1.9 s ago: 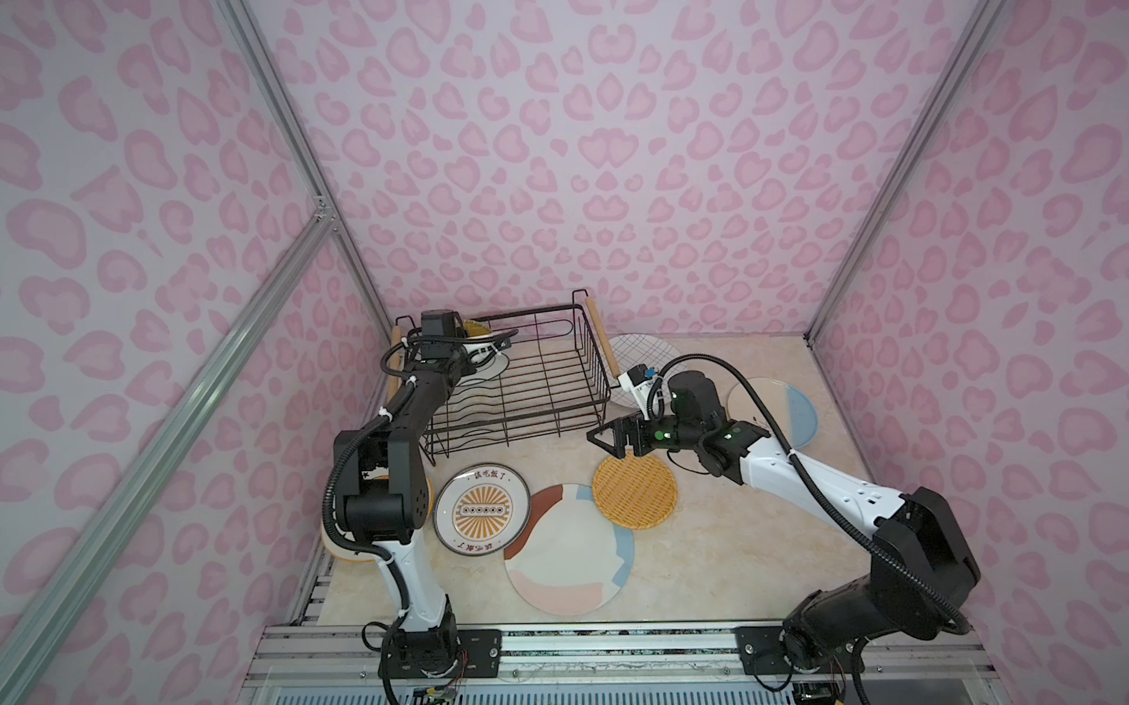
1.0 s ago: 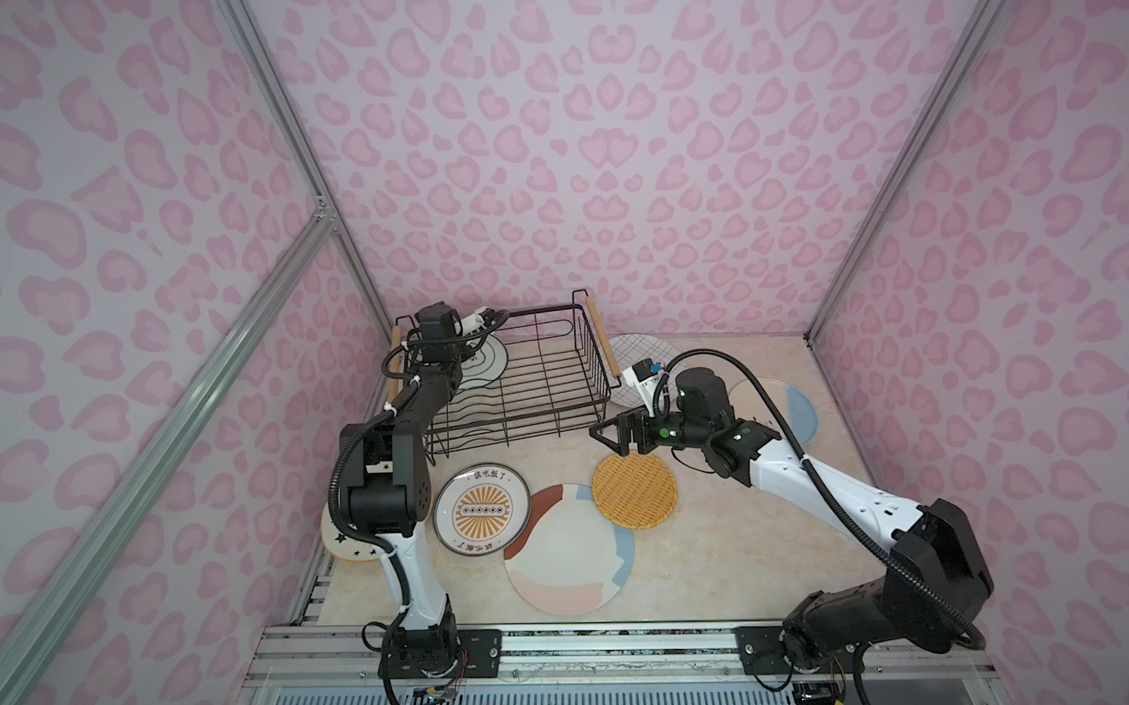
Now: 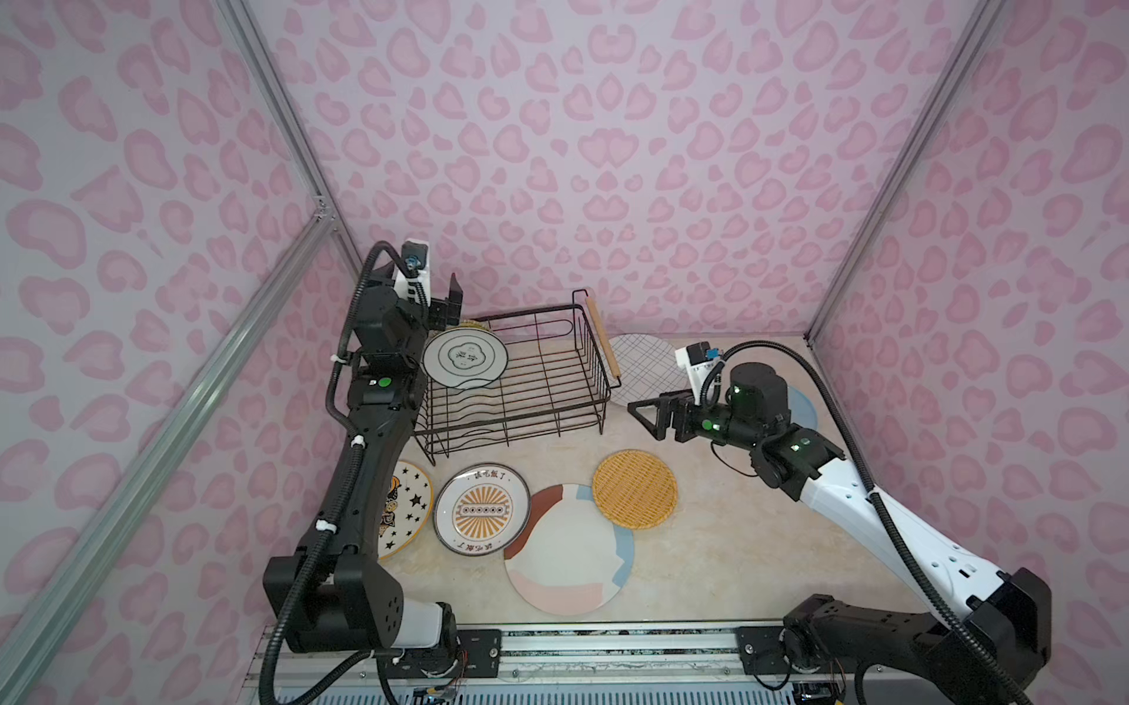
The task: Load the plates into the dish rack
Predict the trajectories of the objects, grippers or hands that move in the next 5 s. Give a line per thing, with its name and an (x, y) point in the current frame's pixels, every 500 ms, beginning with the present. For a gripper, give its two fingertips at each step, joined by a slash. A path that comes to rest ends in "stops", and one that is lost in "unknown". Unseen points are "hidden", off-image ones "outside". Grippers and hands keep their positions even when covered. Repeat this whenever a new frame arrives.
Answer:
cream and blue plate with leaf sprig: (773, 414) (773, 414) (773, 414) (770, 416) (756, 426) (741, 434) (726, 443) (724, 444) stops
robot's left gripper: (395, 264)/(452, 276) (459, 337)/(492, 323) (510, 417)/(535, 414) (537, 434)/(562, 444) (532, 435)/(559, 446) (530, 435)/(558, 445) (582, 448)/(614, 458) (664, 444)/(701, 449) (672, 439)/(703, 439) stops
robot's right gripper: (630, 406)/(659, 398) (730, 380)/(758, 405) (732, 384)/(756, 411) (713, 395)/(736, 422) (698, 410)/(717, 440) (675, 430)/(692, 461) (734, 402)/(757, 431) (754, 431)/(780, 460) (748, 433)/(770, 460) (747, 429)/(771, 453) (736, 428)/(758, 451)

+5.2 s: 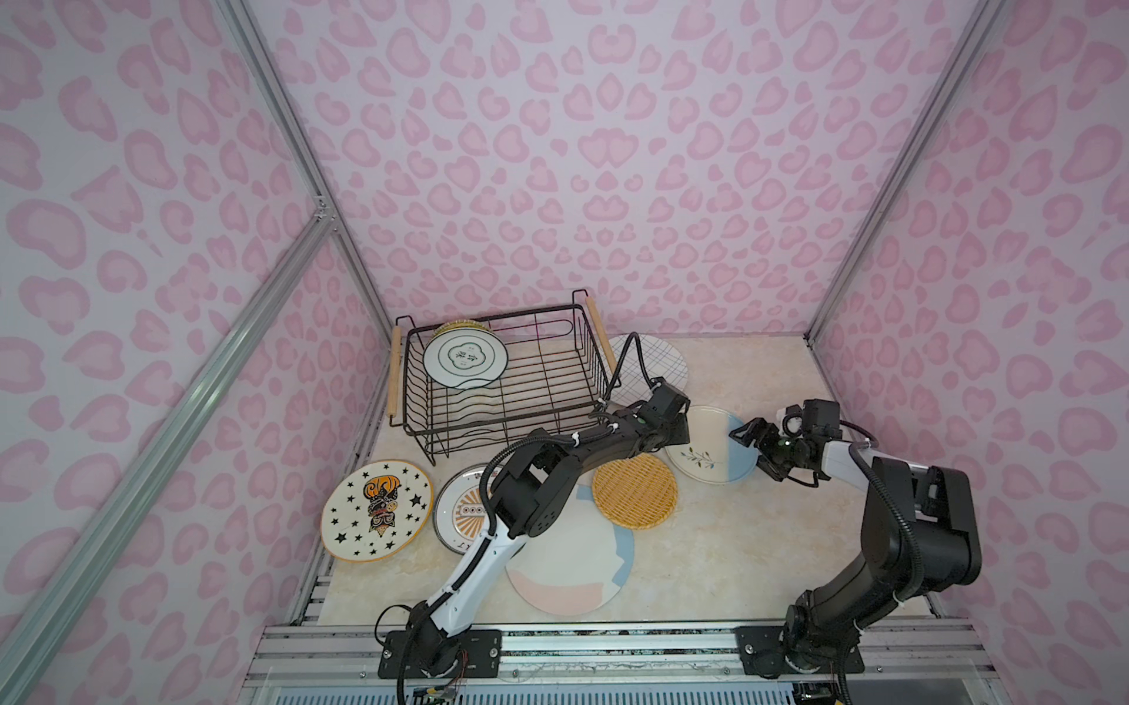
cream and blue plate with leaf sprig: (713, 444) (714, 442) (719, 439) (718, 420) (704, 386) (691, 352) (653, 352) (623, 363) (612, 371) (610, 376) (607, 380)
robot's left gripper: (669, 435)/(690, 432) (670, 436)/(690, 434) (670, 439)/(690, 437) (670, 422)/(695, 422) (664, 390)/(691, 393) (567, 361)/(605, 374) (540, 341)/(581, 374) (555, 313)/(582, 358) (569, 308)/(588, 343) (575, 322)/(581, 346) (577, 335)/(582, 353)
robot's right gripper: (729, 434)/(750, 458) (719, 442)/(728, 463) (729, 442)/(730, 447) (740, 428)/(742, 432) (734, 399)/(738, 402) (709, 355)/(713, 356) (666, 350)/(670, 348) (641, 360)/(644, 356) (631, 367)/(634, 363) stops

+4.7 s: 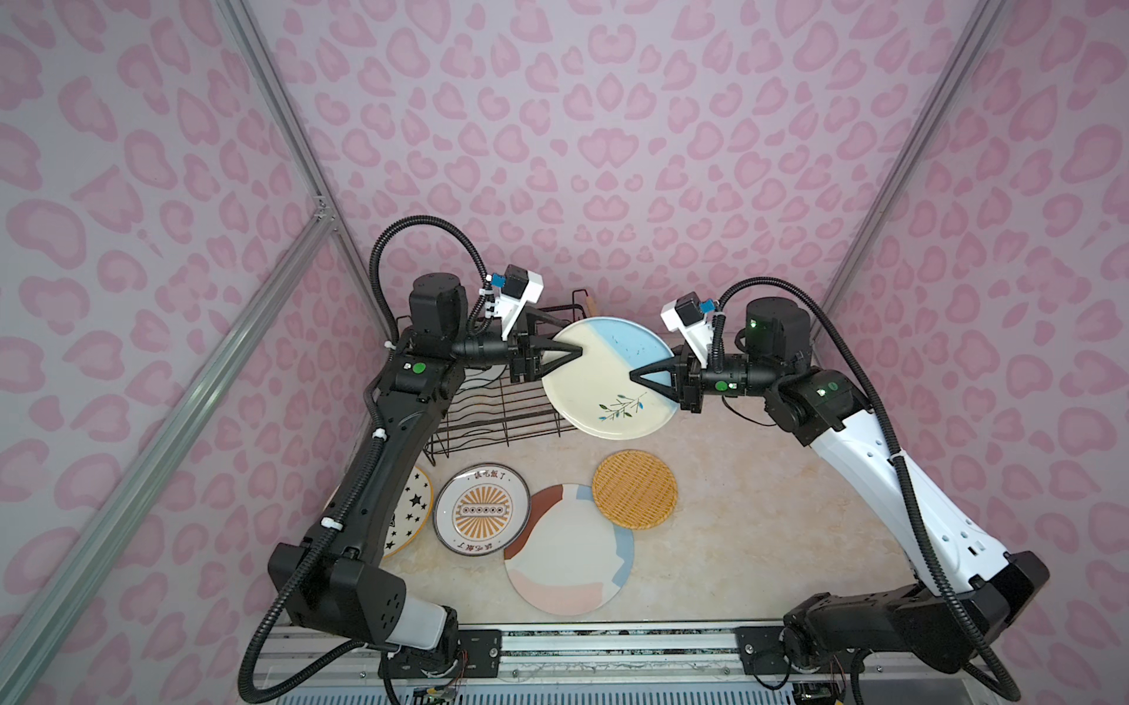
cream and blue plate with leaf sprig: (610, 377) (604, 383) (597, 386) (597, 389) (576, 379) (529, 356) (499, 349) (489, 354) (480, 358) stops
robot's left gripper: (576, 330)/(581, 352) (578, 346)/(582, 361) (577, 352)/(580, 361) (578, 361)/(578, 366) (567, 355)/(570, 360) (514, 331)/(521, 336) (481, 339)/(488, 345) (470, 349)/(475, 355) (473, 361)/(476, 367) stops
robot's right gripper: (631, 374)/(633, 370) (624, 378)/(625, 373) (616, 378)/(617, 374) (615, 381)/(615, 377) (626, 366)/(645, 338) (646, 373)/(677, 349) (646, 382)/(677, 362) (639, 400)/(668, 383) (618, 415)/(646, 398) (614, 419)/(642, 402) (613, 423)/(640, 406)

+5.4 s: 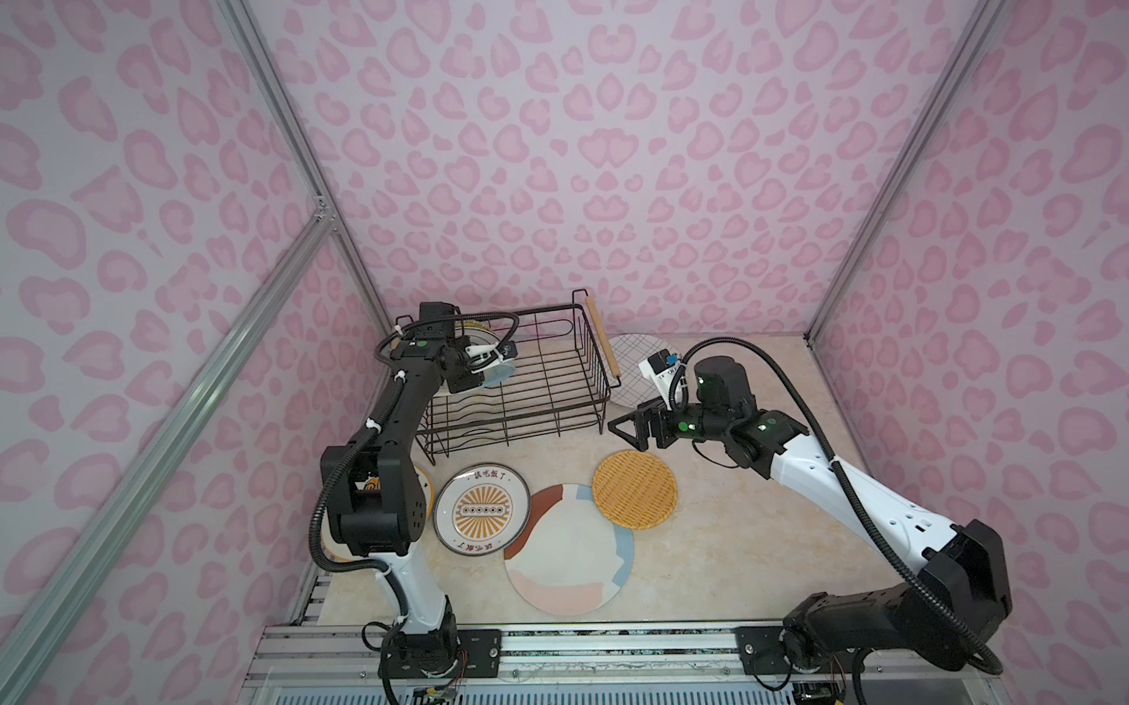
robot's left gripper: (477, 363)/(478, 369) (475, 354)/(477, 360) (479, 360)/(481, 366) (480, 364)/(482, 371) (477, 357)/(480, 367) (468, 338)/(477, 364) (457, 320)/(476, 358) (449, 310)/(470, 347) (445, 308)/(468, 343) (440, 301)/(467, 335) (440, 278)/(485, 306)
robot's right gripper: (610, 425)/(637, 410) (606, 425)/(633, 410) (605, 427)/(632, 412) (606, 426)/(633, 411) (605, 424)/(633, 409) (605, 423)/(632, 408) (604, 424)/(630, 409) (604, 424)/(630, 410) (605, 424)/(631, 410) (607, 422)/(634, 407) (634, 394)/(666, 388)

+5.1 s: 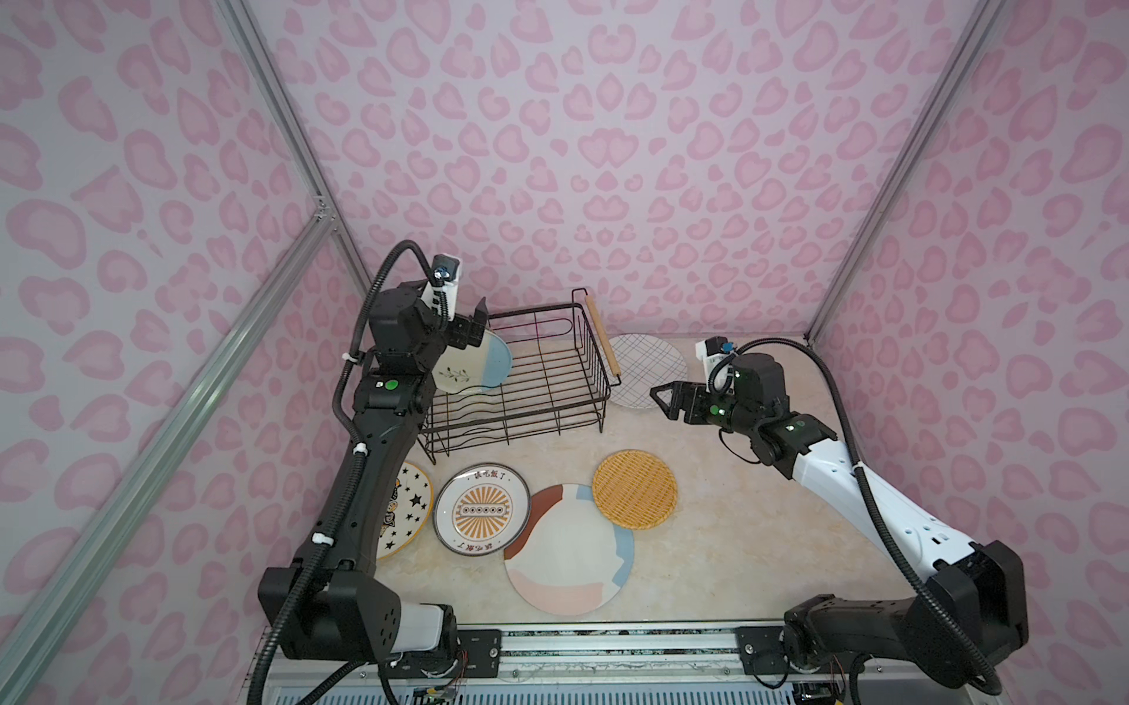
white plate with grid pattern: (646, 372) (646, 372) (646, 372) (646, 372) (649, 371) (653, 369) (661, 368) (680, 366) (689, 334) (658, 325) (636, 337)
robot's left gripper: (432, 282)/(484, 300) (480, 381)/(513, 370) (502, 437)/(531, 435) (497, 448)/(529, 450) (493, 445)/(526, 449) (491, 445)/(524, 447) (490, 445)/(524, 447) (488, 444)/(522, 444) (494, 425)/(527, 426) (526, 389)/(555, 390) (549, 344)/(571, 340)
robot's right gripper: (652, 391)/(683, 393) (676, 381)/(700, 401) (671, 387)/(688, 408) (667, 384)/(675, 402) (666, 380)/(669, 395) (667, 385)/(667, 386) (699, 391)/(699, 392) (722, 392)/(722, 393) (731, 364)/(731, 365) (709, 347)/(709, 348) (689, 355)/(689, 356)

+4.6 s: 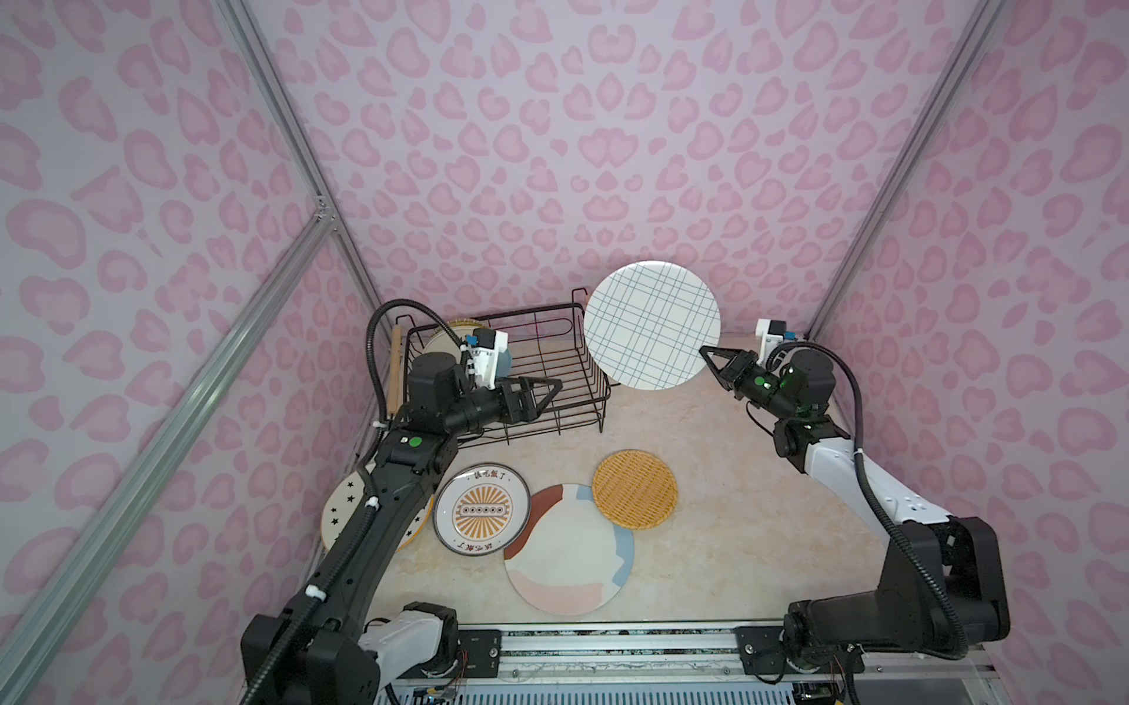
white plate with grid pattern: (653, 324) (633, 338) (629, 341) (628, 342) (627, 335) (591, 333) (532, 335) (488, 337) (489, 354) (485, 372) (478, 372)
robot's left gripper: (531, 383)/(560, 384) (552, 340)/(572, 336) (571, 340)/(581, 336) (575, 337)/(580, 335) (576, 330)/(578, 329) (553, 321)/(554, 321) (479, 331)/(482, 331) (451, 340)/(455, 342) (467, 359)/(469, 362) stops
robot's right gripper: (703, 348)/(703, 349) (688, 356)/(688, 357) (684, 360)/(684, 360) (682, 360)/(682, 360) (682, 356)/(683, 357) (690, 346)/(692, 355) (684, 358)/(692, 366) (654, 371)/(663, 379) (631, 381)/(645, 390) (613, 401)/(632, 406) (611, 405)/(631, 411)

